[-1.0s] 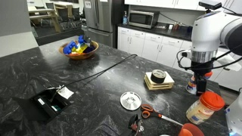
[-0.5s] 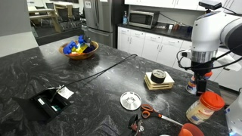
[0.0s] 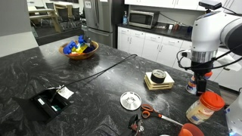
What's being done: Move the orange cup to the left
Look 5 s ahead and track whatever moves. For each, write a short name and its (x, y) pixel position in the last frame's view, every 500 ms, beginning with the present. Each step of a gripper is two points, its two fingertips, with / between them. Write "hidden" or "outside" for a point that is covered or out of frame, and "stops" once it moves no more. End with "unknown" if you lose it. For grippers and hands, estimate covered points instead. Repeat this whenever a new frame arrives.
gripper: (196, 85)/(199, 95) (196, 85)/(199, 95) (196, 85)/(199, 95) (196, 84)/(198, 95) (188, 84)/(193, 99) (185, 85)/(191, 100) (187, 90)/(195, 106) (191, 102)/(204, 120) (191, 103)/(204, 122) (181, 111)/(195, 129) (179, 115)/(194, 133)

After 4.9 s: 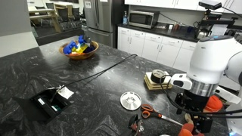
orange plastic cup: (190, 134) (190, 134) (190, 134) (193, 134) (190, 132) (187, 126) hidden hidden hidden hidden hidden
gripper: (179, 114)/(193, 133) (181, 118)/outside (184, 125)/(191, 134) (187, 130)/(187, 131) (183, 122)/(184, 123) (180, 114)/(181, 115) (173, 123)/(174, 125) outside outside (162, 134)/outside (162, 134)/outside

